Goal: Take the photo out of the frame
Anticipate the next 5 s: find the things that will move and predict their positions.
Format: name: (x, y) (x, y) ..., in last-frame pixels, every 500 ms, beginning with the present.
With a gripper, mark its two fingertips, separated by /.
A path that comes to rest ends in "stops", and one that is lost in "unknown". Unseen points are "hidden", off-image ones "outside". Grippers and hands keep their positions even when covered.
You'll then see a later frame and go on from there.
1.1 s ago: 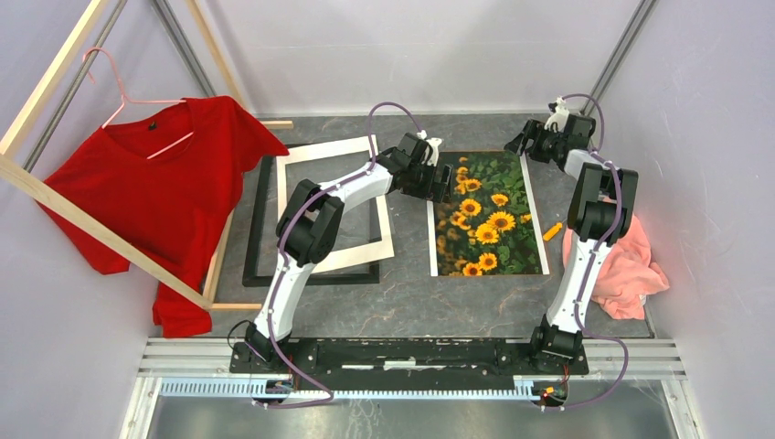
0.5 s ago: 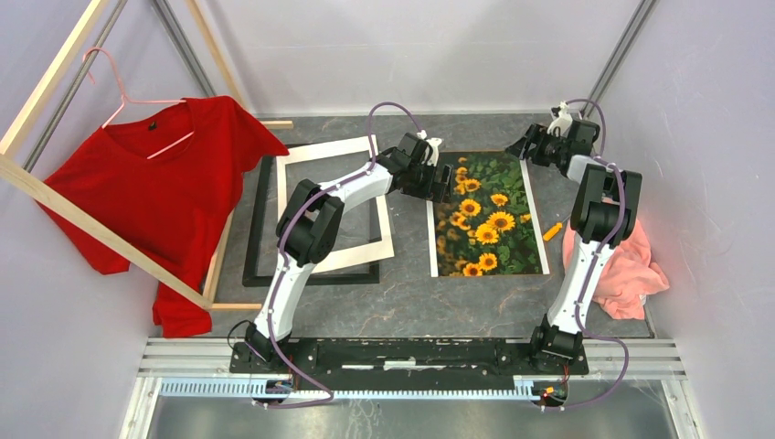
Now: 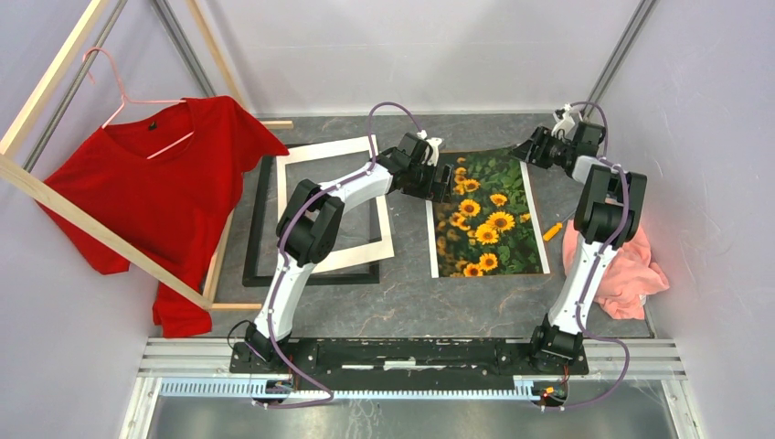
sunflower photo: (483, 212) (483, 212) (478, 218) (479, 212) (484, 197) (487, 177) (467, 172) (418, 200) (407, 201) (403, 202) (399, 206)
robot's left gripper: (426, 196)/(451, 202) (426, 196)/(451, 202) (426, 196)/(451, 202) (427, 196)/(451, 201) (413, 178)/(433, 180) (424, 171)/(434, 176) (350, 113)/(360, 122) (264, 149)/(281, 150) (267, 156)/(284, 159) stops
robot's right gripper: (511, 153)/(522, 157) (509, 173)/(517, 174) (507, 193)/(513, 195) (507, 202)/(507, 202) (517, 167)/(517, 167) (520, 147)/(520, 147) (489, 156)/(489, 156) (452, 181)/(452, 181) (432, 175)/(432, 175) (426, 171)/(426, 171) (424, 181)/(430, 181)

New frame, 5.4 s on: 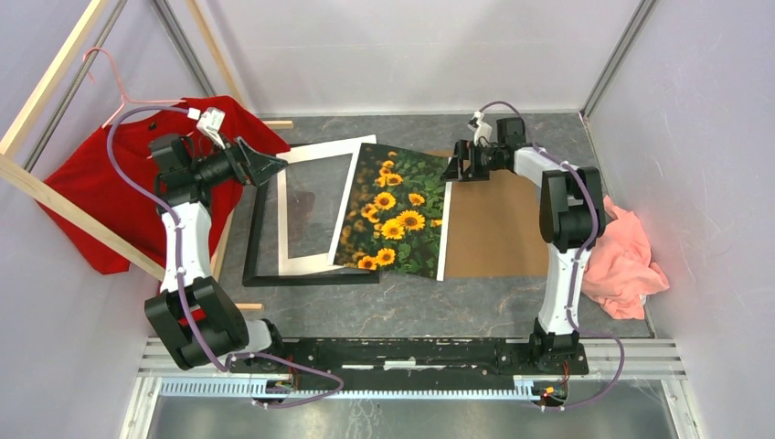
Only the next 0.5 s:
robot's left gripper: (270, 158)/(286, 162) (293, 182)/(312, 198)
robot's right gripper: (441, 179)/(459, 179) (473, 178)/(496, 163)

